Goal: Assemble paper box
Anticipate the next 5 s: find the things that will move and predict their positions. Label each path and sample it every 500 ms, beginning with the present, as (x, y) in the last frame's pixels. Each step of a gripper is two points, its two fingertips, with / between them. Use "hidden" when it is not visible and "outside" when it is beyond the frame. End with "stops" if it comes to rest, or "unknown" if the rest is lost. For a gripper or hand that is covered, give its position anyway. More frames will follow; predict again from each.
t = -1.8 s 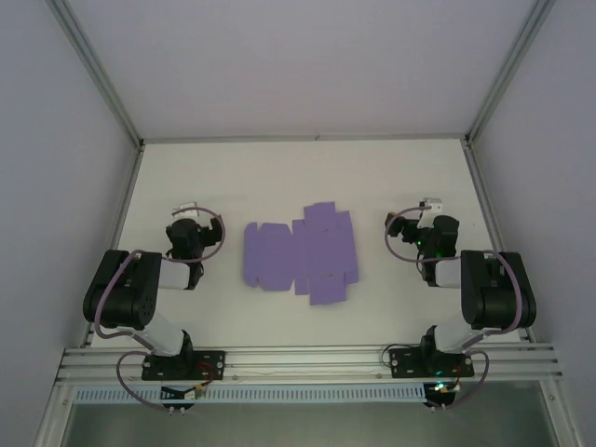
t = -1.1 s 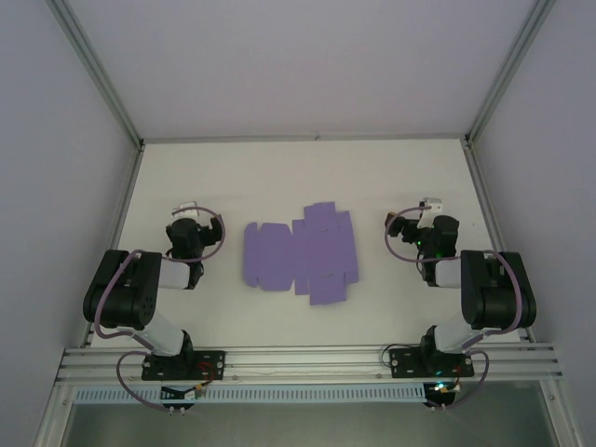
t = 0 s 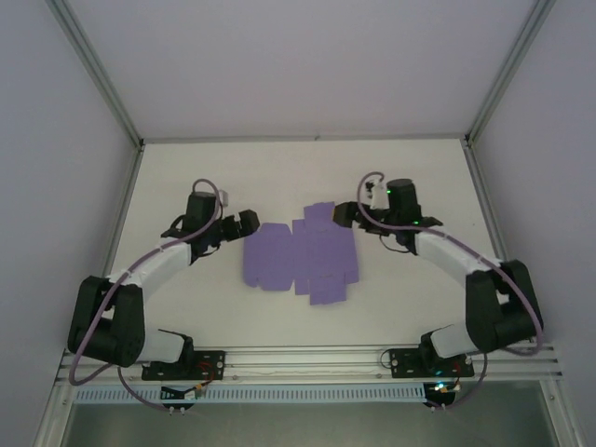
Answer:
purple paper box: (304, 252) (307, 240) (310, 228) (314, 216) (313, 213) (316, 226) (312, 224) (306, 237) (303, 244) stops
robot's left gripper: (227, 223)/(255, 218) (254, 246)/(269, 242) (271, 229)/(272, 229) (268, 204)/(269, 204) (268, 201)/(269, 200) (233, 214)/(257, 206) (239, 221)/(264, 214) (269, 189)/(289, 182) (287, 189)/(306, 186) (293, 198)/(307, 196) (304, 196)/(313, 192)
robot's right gripper: (335, 211)/(357, 215) (324, 226)/(345, 233) (327, 227)/(349, 234) (361, 210)/(380, 214) (361, 220)/(364, 220) (364, 224)/(364, 224) (352, 210)/(352, 210) (336, 210)/(336, 209) stops

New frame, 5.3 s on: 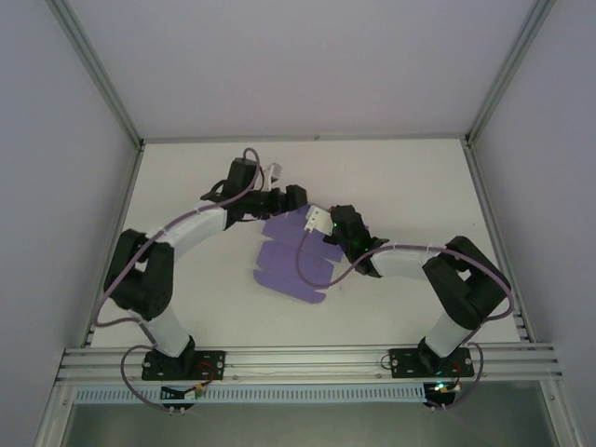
purple paper box: (302, 246) (301, 242) (301, 242) (302, 243) (304, 239) (307, 232) stops
robot's left gripper: (288, 202)/(309, 198) (223, 227)/(252, 220) (241, 226)/(269, 223) (260, 229)/(289, 232) (261, 218)/(291, 223) (227, 202)/(259, 199) (191, 206)/(221, 194) (224, 203)/(250, 194) (259, 210)/(276, 208) (272, 218)/(285, 218) (279, 219)/(291, 222)
robot's right gripper: (332, 209)/(332, 209) (333, 208)/(333, 208) (335, 208)/(335, 208) (332, 210)/(332, 210) (333, 209)/(333, 209) (331, 197)/(331, 196) (322, 194)/(322, 194) (321, 197)/(321, 197) (323, 198)/(323, 197) stops

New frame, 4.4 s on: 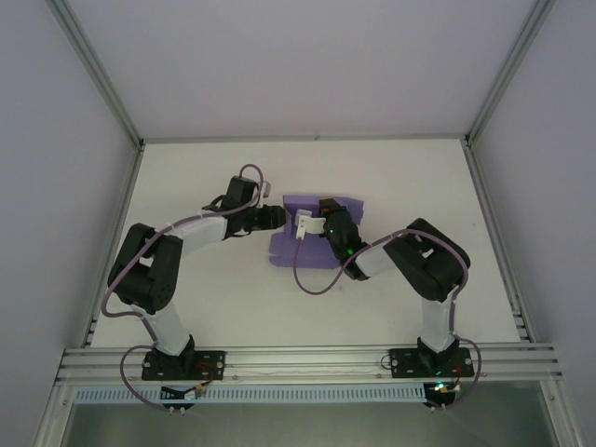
purple paper box: (311, 229) (311, 230) (310, 231) (308, 236) (309, 241) (310, 244) (310, 243) (308, 239) (306, 232) (304, 224) (304, 226)
robot's left gripper: (272, 214)/(285, 214) (277, 221)/(289, 224) (285, 216)/(291, 217) (287, 213)/(287, 214) (292, 220)/(293, 220) (295, 222)/(295, 222) (293, 218)/(297, 220) (294, 214)/(295, 214) (280, 206)/(281, 206) (280, 209)/(281, 209) (279, 211)/(280, 211)
robot's right gripper: (324, 198)/(324, 198) (323, 202)/(323, 202) (324, 203)/(324, 203) (319, 224)/(329, 201) (318, 195)/(345, 179) (310, 211)/(331, 198) (309, 213)/(329, 197) (309, 208)/(329, 193) (337, 199)/(368, 189) (327, 200)/(356, 195) (346, 208)/(378, 209)

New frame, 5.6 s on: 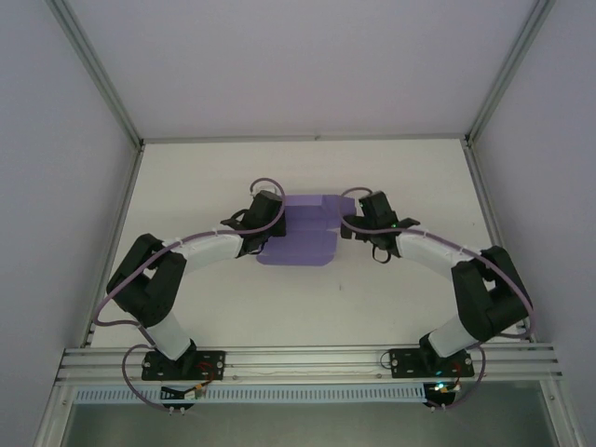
robot's right gripper: (349, 223)/(380, 226) (320, 214)/(350, 213) (339, 216)/(371, 215) (380, 213)/(407, 218) (349, 220)/(362, 218) (324, 227)/(333, 223) (318, 216)/(328, 212) (310, 210)/(321, 206) (309, 205)/(319, 202) (308, 196)/(319, 195) (323, 197)/(324, 197)

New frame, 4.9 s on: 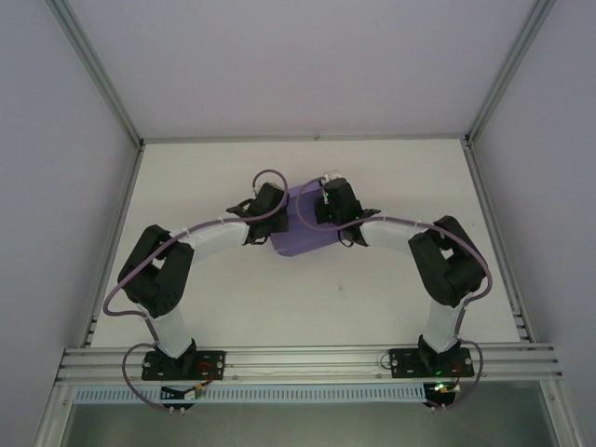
purple paper box: (304, 219) (304, 216) (306, 215) (306, 218) (309, 221) (308, 224) (304, 228) (304, 229) (312, 218) (315, 214) (318, 214)
robot's left gripper: (278, 214)/(279, 214) (284, 210)/(285, 210) (286, 211)/(287, 211) (286, 213)/(286, 213) (284, 209)/(285, 208) (290, 203)/(291, 204) (284, 207)/(285, 208) (288, 210)/(289, 211) (287, 207)/(288, 207) (296, 203)/(297, 204) (297, 207)/(298, 207)
robot's right gripper: (321, 198)/(323, 197) (331, 193)/(332, 192) (328, 195)/(335, 194) (332, 198)/(334, 198) (330, 199)/(337, 198) (316, 197)/(348, 191) (334, 226)/(366, 221) (332, 223)/(344, 220) (334, 202)/(341, 202) (347, 190)/(349, 190) (347, 193)/(357, 194)

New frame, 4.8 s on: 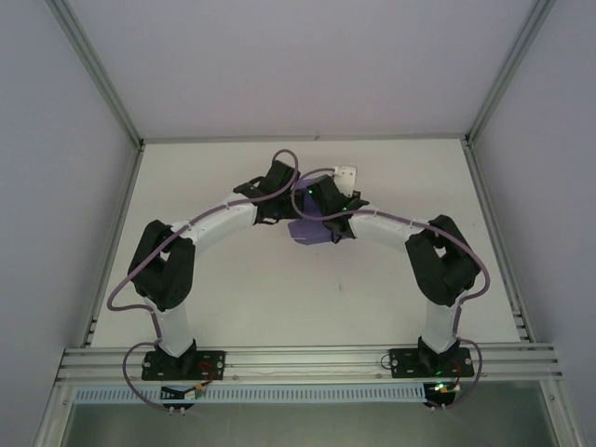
purple paper box: (317, 211) (320, 217) (304, 236) (291, 251) (292, 251) (291, 247) (292, 245) (294, 245) (293, 244) (289, 240) (297, 232)
robot's left gripper: (298, 203)/(299, 203) (297, 208)/(298, 208) (297, 206)/(298, 206) (282, 227)/(282, 228) (286, 237)/(286, 238) (285, 228)/(285, 229) (288, 217)/(293, 233) (294, 190)/(311, 220) (206, 177)/(243, 178) (204, 229)/(237, 223) (202, 227)/(235, 220)
robot's right gripper: (347, 189)/(350, 190) (333, 196)/(355, 194) (343, 192)/(377, 191) (374, 217)/(410, 221) (380, 223)/(416, 228) (386, 224)/(421, 231) (386, 224)/(421, 231) (376, 224)/(411, 228) (313, 225)/(330, 203) (294, 229)/(297, 218) (316, 227)/(317, 226)

